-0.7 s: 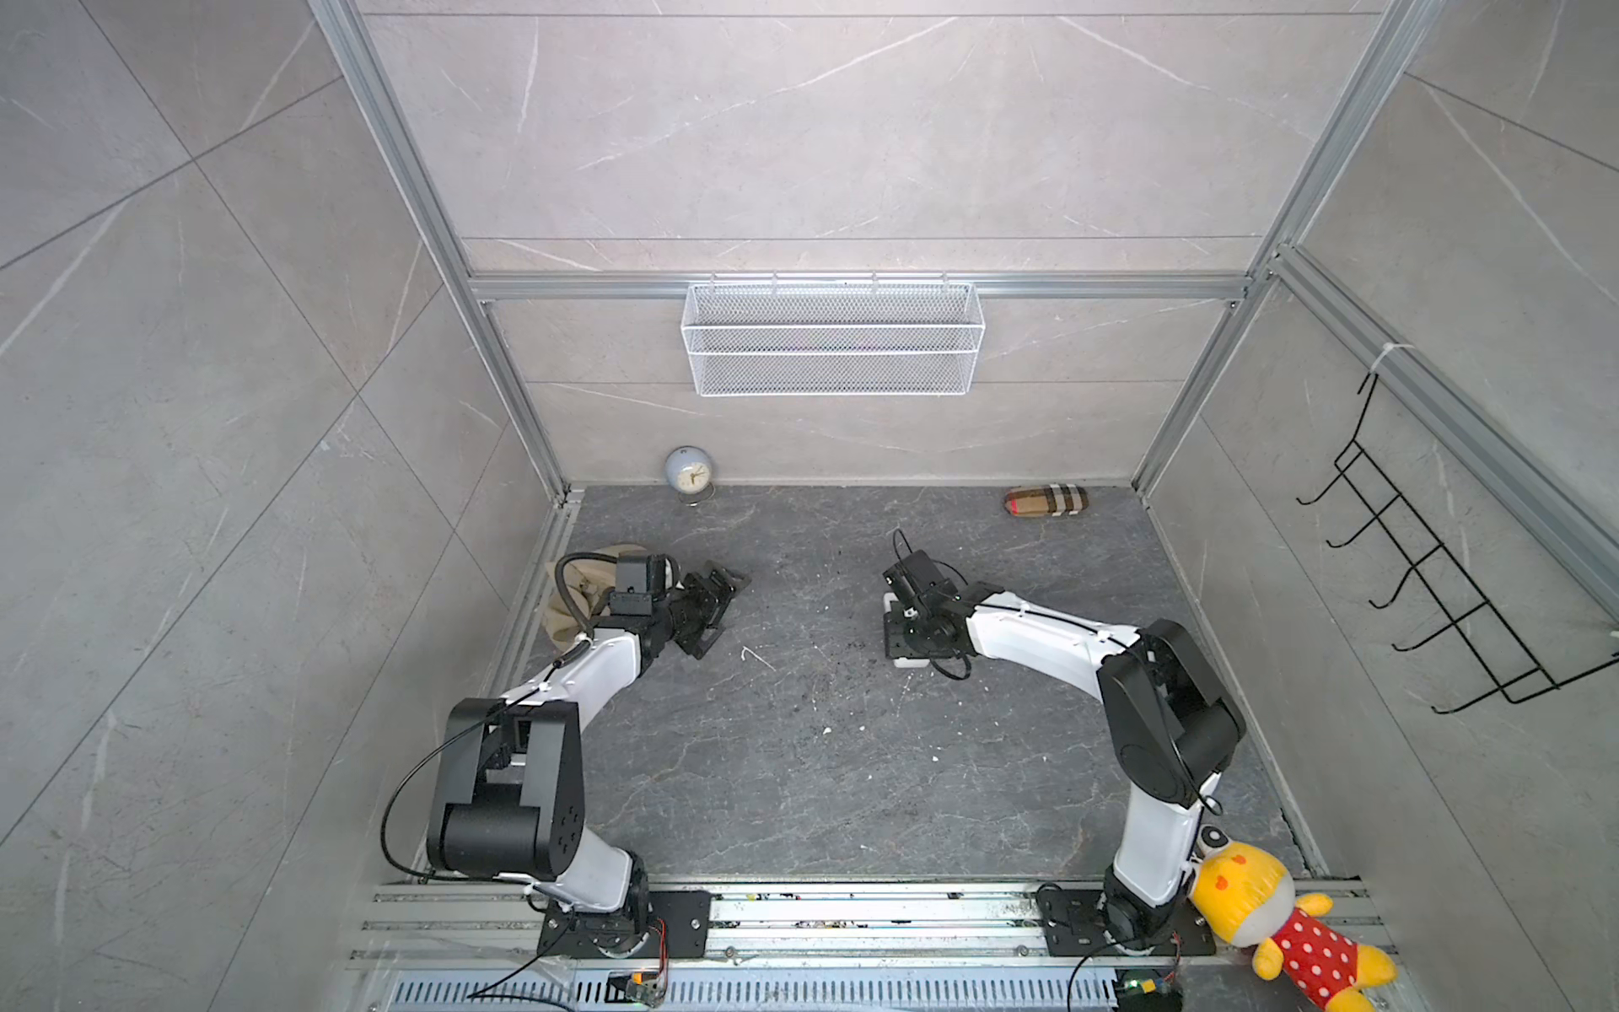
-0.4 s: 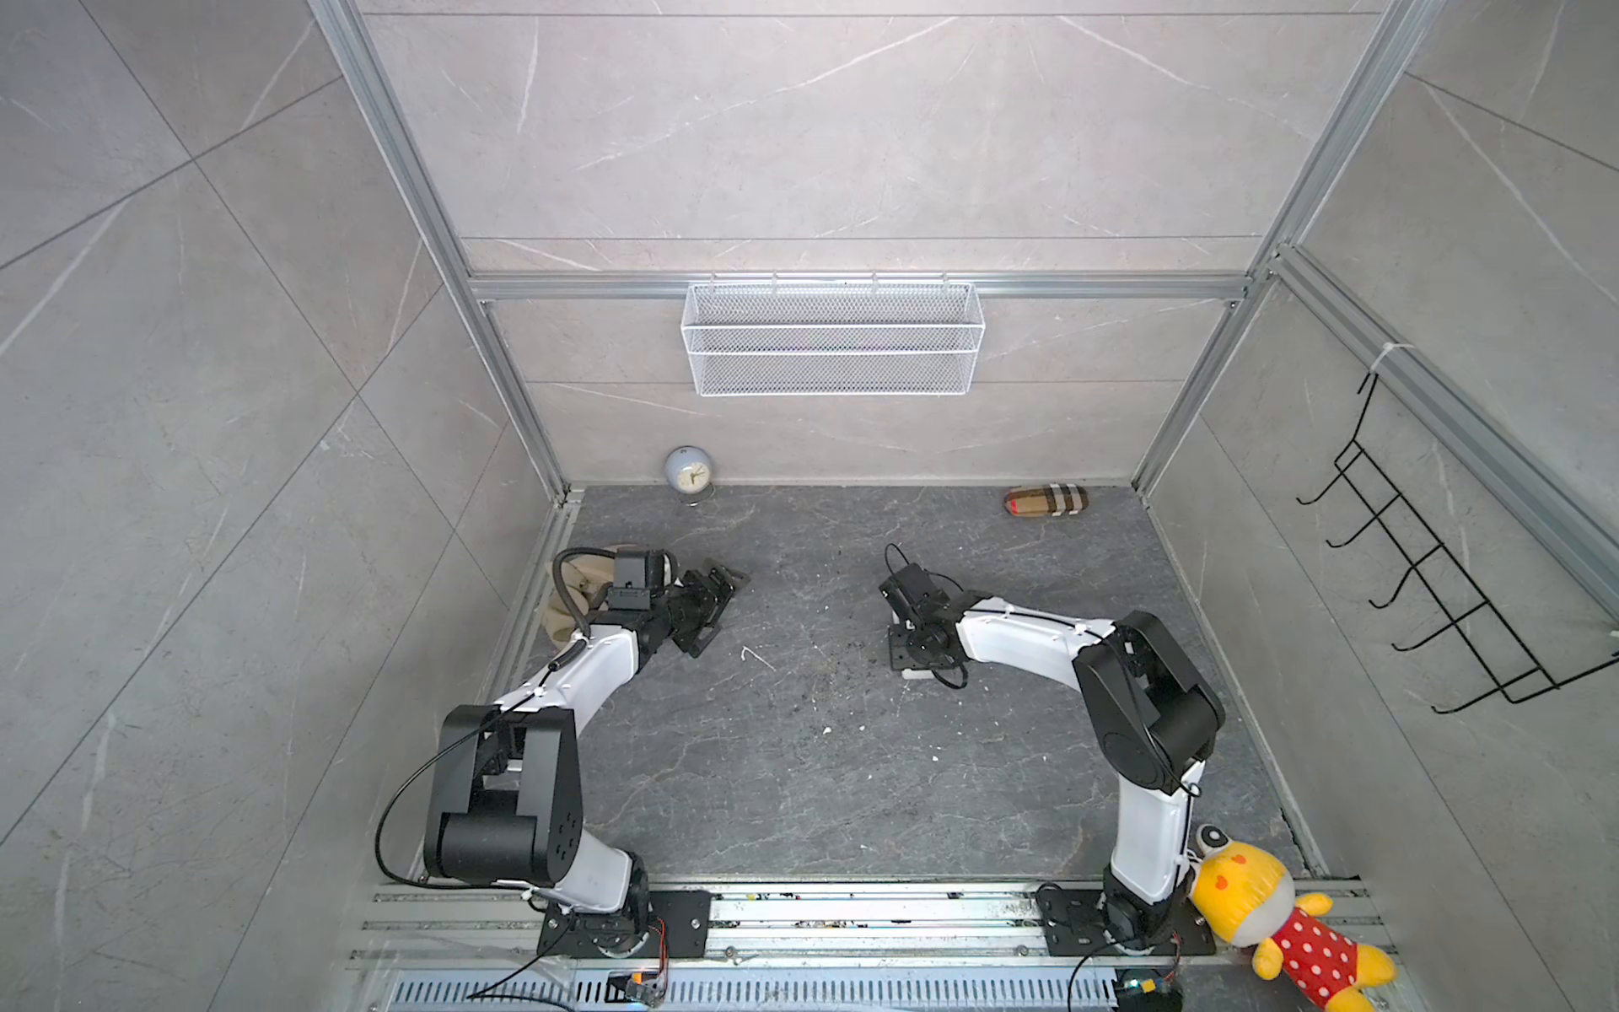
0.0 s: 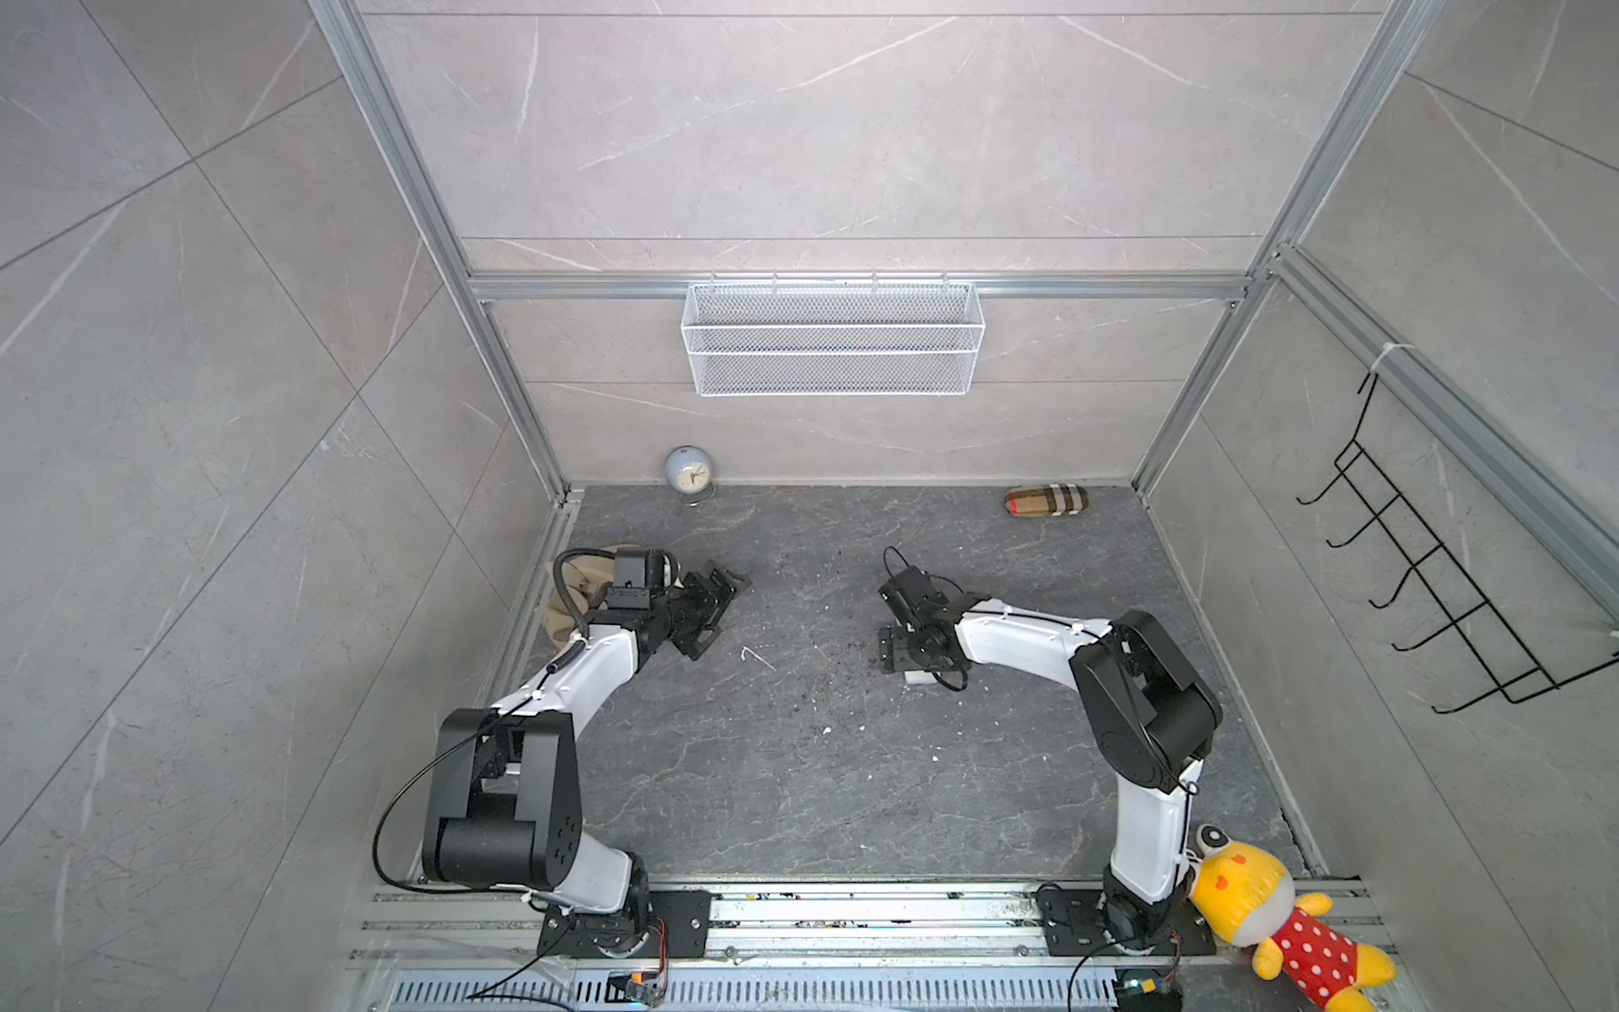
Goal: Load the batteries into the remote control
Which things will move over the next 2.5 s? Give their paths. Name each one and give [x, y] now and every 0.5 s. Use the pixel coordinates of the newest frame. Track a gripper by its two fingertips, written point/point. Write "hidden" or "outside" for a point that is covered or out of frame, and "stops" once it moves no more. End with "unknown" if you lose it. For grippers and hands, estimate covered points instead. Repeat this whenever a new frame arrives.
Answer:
robot's left gripper: [721, 628]/[748, 582] [680, 604]/[724, 567] [618, 638]/[680, 617] [619, 650]/[682, 642] [605, 647]/[669, 639] [599, 644]/[661, 633]
robot's right gripper: [890, 657]/[943, 654] [980, 559]/[1048, 566] [1020, 608]/[1087, 611] [1027, 625]/[1091, 630] stops

